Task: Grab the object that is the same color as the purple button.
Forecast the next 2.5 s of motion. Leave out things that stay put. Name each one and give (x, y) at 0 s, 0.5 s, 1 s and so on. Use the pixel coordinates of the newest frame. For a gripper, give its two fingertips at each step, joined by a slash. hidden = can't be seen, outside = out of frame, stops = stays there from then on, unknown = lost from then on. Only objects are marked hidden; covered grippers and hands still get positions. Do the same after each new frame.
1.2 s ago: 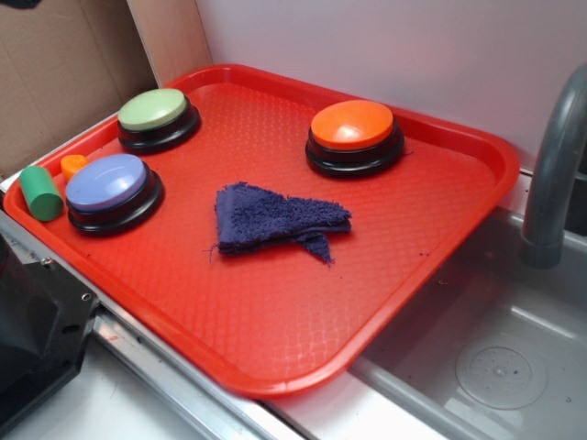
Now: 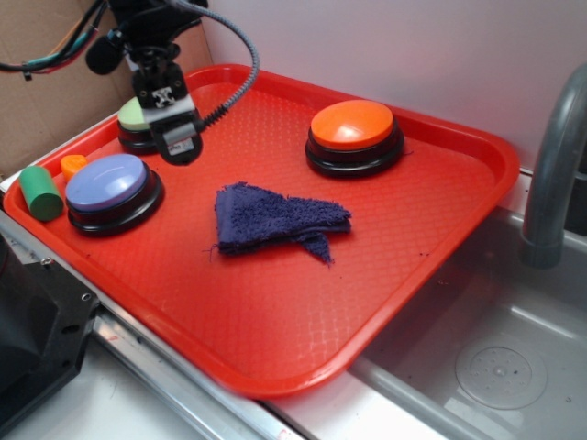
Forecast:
dark purple cloth: (275, 220) (280, 219) (284, 217) (283, 216) (237, 192) (194, 168)
robot's right gripper: (176, 111)/(194, 152) (203, 153)/(218, 198) (264, 212)/(274, 258) (263, 224)/(271, 257) (205, 213)/(217, 240) (170, 142)/(191, 166)

